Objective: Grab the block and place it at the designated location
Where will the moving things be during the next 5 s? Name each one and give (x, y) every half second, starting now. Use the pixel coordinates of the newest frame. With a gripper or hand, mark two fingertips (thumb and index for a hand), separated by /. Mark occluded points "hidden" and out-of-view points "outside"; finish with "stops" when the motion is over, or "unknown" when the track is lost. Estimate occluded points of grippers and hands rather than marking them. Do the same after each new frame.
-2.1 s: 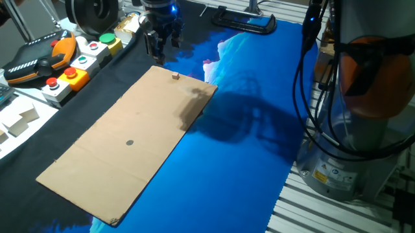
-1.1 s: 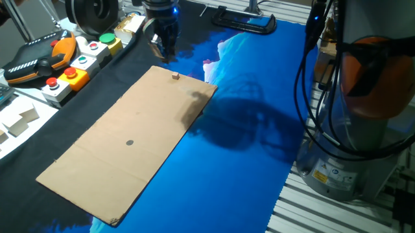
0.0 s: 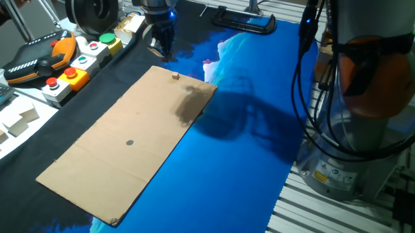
human hand: outside (30, 1)/(33, 5) (34, 3)/(38, 6) (36, 4)/(41, 7) stops
gripper: (167, 59)/(167, 59) (170, 66)/(170, 66) (173, 71)/(173, 71) (180, 72)/(180, 72) (181, 72)/(181, 72) (180, 71)/(180, 71) (178, 71)/(178, 71) (178, 71)/(178, 71) (176, 68)/(176, 68) (174, 69)/(175, 67) (170, 73)/(176, 66)

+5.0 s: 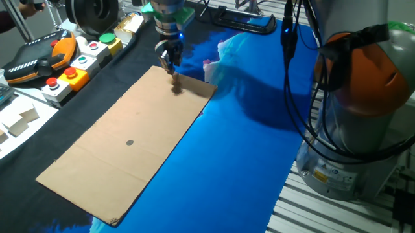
small wooden block: (176, 76) (176, 76) (176, 76) (176, 76) (176, 76) (173, 76) (168, 78) (163, 82) (160, 84) stops
human hand: (37, 5)/(41, 8) (38, 6)/(43, 9) (40, 7)/(44, 10) (40, 7)/(44, 11) (40, 8)/(45, 11) (38, 7)/(42, 11) (35, 7)/(38, 11) (30, 8)/(34, 12) (29, 5)/(33, 9) (32, 1)/(35, 4) (35, 1)/(38, 3)
gripper: (170, 72)/(176, 65) (171, 74)/(177, 67) (172, 76)/(178, 69) (173, 78)/(178, 71) (174, 78)/(177, 74) (173, 77)/(176, 74) (168, 79)/(170, 76) (162, 83)/(165, 80) (159, 85)/(162, 81) stops

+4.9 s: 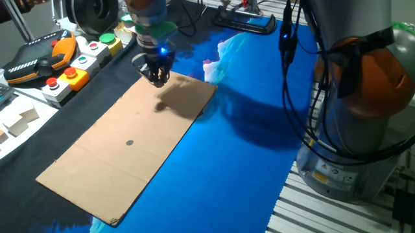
small wooden block: (159, 84) (155, 88) (147, 94) (142, 104) (136, 114) (134, 119) (135, 118) (135, 118) (124, 126) (126, 135) (127, 137)
human hand: (35, 1)/(38, 3) outside outside outside (32, 6)/(36, 10) (31, 8)/(36, 12) (37, 3)/(41, 6) (38, 1)/(41, 3) (37, 1)/(41, 5) (38, 4)/(43, 8) (38, 5)/(43, 8)
gripper: (158, 85)/(162, 82) (155, 88)/(160, 86) (146, 94)/(151, 92) (138, 105)/(144, 103) (133, 114)/(139, 112) (131, 119)/(137, 117) (132, 119)/(138, 117) (131, 119)/(137, 117) (122, 125)/(128, 123) (123, 135)/(129, 132) (124, 136)/(130, 134)

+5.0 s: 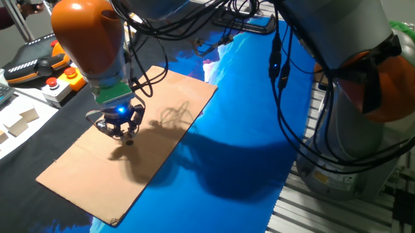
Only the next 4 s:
gripper: (124, 136)/(130, 134) (124, 139)/(130, 137) (124, 139)/(130, 137) (124, 140)/(130, 138) (121, 141)/(132, 136) (123, 139)/(135, 134) (125, 133)/(135, 128) (131, 117)/(134, 115) (136, 101)/(136, 101)

